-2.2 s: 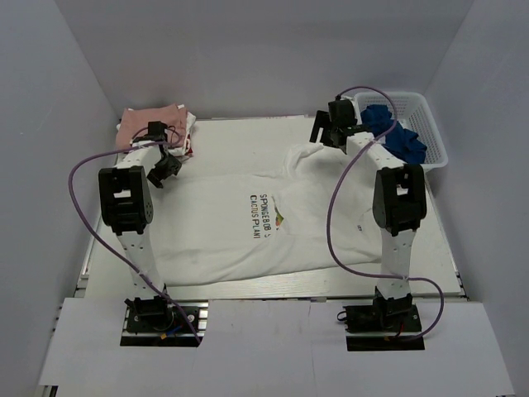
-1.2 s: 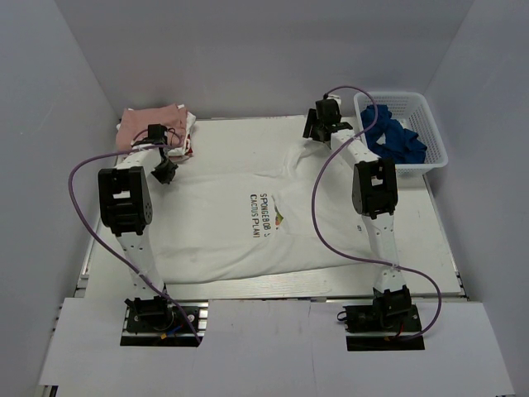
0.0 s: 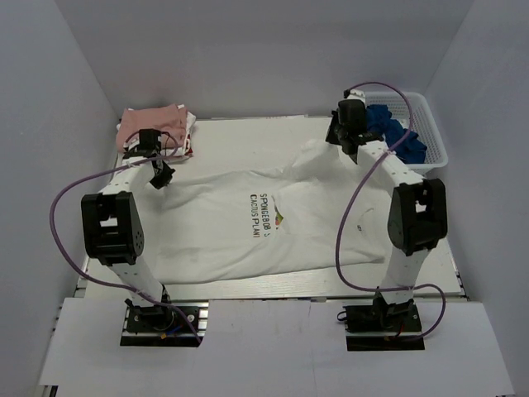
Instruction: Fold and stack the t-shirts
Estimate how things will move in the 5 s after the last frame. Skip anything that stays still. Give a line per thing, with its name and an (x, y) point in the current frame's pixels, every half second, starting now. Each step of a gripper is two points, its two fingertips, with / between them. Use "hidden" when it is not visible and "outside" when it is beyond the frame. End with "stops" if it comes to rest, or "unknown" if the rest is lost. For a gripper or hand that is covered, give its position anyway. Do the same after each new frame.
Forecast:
white printed t-shirt: (267, 218) (266, 230) (265, 234) stops
robot's left gripper: (166, 183)/(166, 183) (167, 205)/(167, 205) (160, 209)/(160, 209) (158, 229)/(160, 225) (150, 238)/(164, 214) (164, 236)/(181, 214) (164, 239)/(181, 218) (160, 223)/(178, 201) (159, 222)/(177, 199) (161, 224)/(180, 202) (164, 224)/(183, 202)
robot's right gripper: (332, 132)/(332, 132) (350, 165)/(350, 165) (360, 185)/(360, 185) (360, 208)/(363, 209) (344, 216)/(368, 226) (319, 226)/(341, 232) (327, 231)/(351, 234) (308, 251)/(329, 246) (321, 250)/(325, 249) (319, 246)/(319, 246) (303, 256)/(306, 255)

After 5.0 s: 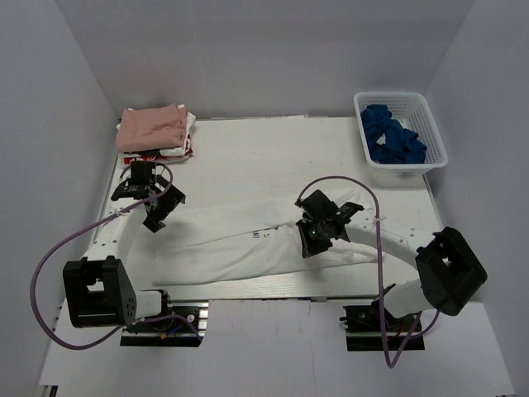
white printed t-shirt: (264, 237) (264, 237) (264, 235) (255, 214) (250, 213) (255, 212) (265, 204) (270, 203) stops
robot's left gripper: (164, 224)/(183, 202) (172, 221)/(190, 200) (175, 234)/(193, 215) (181, 254)/(200, 233) (185, 244)/(209, 229) (205, 268)/(233, 262) (244, 264)/(271, 258) (253, 245)/(282, 242) (196, 263)/(223, 253) (206, 272)/(229, 264) (227, 272)/(228, 271)
robot's right gripper: (303, 256)/(306, 255) (292, 243)/(315, 238) (303, 226)/(327, 229) (280, 167)/(302, 166) (274, 148)/(296, 148) (281, 161)/(302, 165) (275, 133)/(293, 139) (284, 124)/(306, 126) (285, 232)/(308, 229) (274, 283)/(297, 270) (283, 295)/(299, 280)

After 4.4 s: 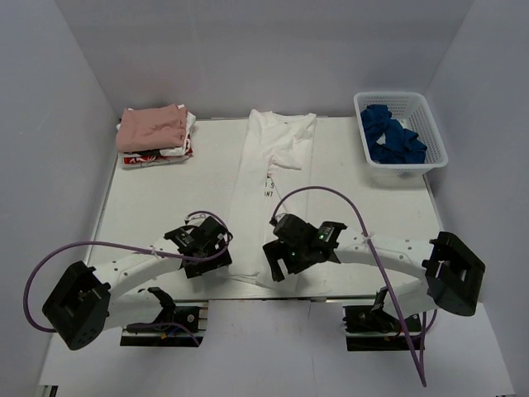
white printed t-shirt: (272, 202) (272, 201) (273, 197) (274, 183) (274, 170) stops
robot's left gripper: (202, 273)/(228, 264) (225, 272)/(228, 271) (227, 272)/(228, 271) (241, 213)/(243, 212) (247, 167)/(248, 166) (248, 162)/(249, 162) (231, 153)/(255, 146) (205, 199)/(230, 189) (197, 221)/(222, 209) (212, 210)/(237, 202) (226, 203)/(238, 200)
robot's right gripper: (274, 277)/(297, 266) (279, 297)/(299, 280) (291, 282)/(291, 282) (297, 230)/(297, 230) (300, 187)/(300, 187) (299, 177)/(299, 177) (286, 169)/(309, 167) (254, 182)/(273, 176) (239, 139)/(258, 139) (285, 164)/(307, 165) (296, 212)/(318, 214)

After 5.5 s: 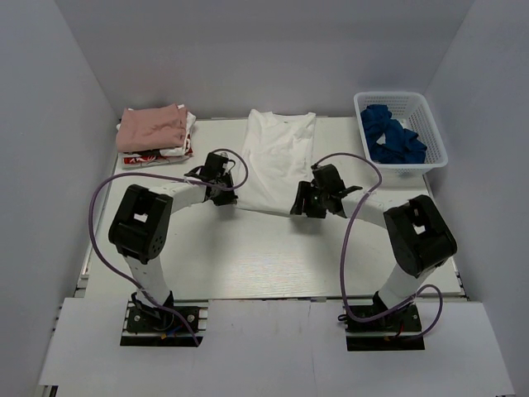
white printed t-shirt: (275, 165) (270, 178) (267, 181) (266, 171) (267, 167) (267, 165) (266, 165) (265, 165) (265, 165) (263, 167) (261, 170)
robot's left gripper: (235, 202)/(235, 202) (229, 224)/(229, 224) (228, 198)/(228, 198) (227, 155)/(227, 155) (230, 135)/(230, 135) (220, 132)/(242, 123) (239, 135)/(260, 129) (239, 142)/(259, 138) (231, 142)/(253, 140) (238, 174)/(258, 171) (221, 176)/(244, 172)
robot's right gripper: (291, 212)/(305, 214) (303, 224)/(303, 224) (306, 206)/(306, 206) (301, 162)/(301, 162) (297, 136)/(297, 136) (288, 127)/(305, 135) (275, 123)/(291, 128) (281, 131)/(295, 138) (280, 141)/(298, 143) (274, 179)/(289, 183) (283, 185)/(299, 188)

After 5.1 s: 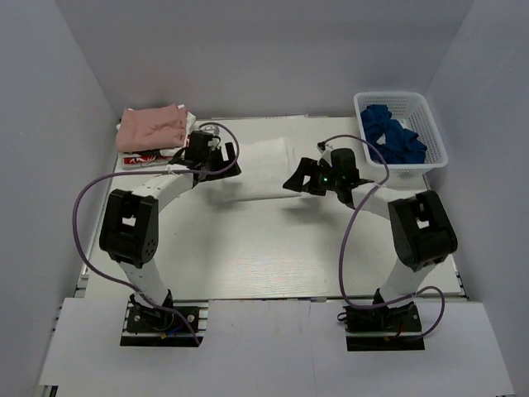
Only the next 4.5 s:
white printed t-shirt: (260, 170) (260, 170) (260, 169) (239, 161) (195, 131) (175, 115) (159, 112) (151, 121) (148, 123) (147, 123)
robot's left gripper: (217, 175)/(240, 170) (213, 176)/(235, 170) (234, 165)/(234, 165) (213, 145)/(214, 145) (174, 96)/(175, 96) (149, 87)/(150, 87) (129, 90)/(130, 90) (113, 101)/(131, 100) (113, 104)/(140, 100) (202, 160)/(230, 157)
robot's right gripper: (285, 185)/(301, 187) (292, 191)/(311, 192) (299, 190)/(319, 191) (310, 190)/(332, 191) (315, 190)/(338, 191) (313, 188)/(337, 189) (310, 182)/(333, 182) (308, 183)/(331, 185) (307, 178)/(330, 180) (313, 194)/(336, 196)

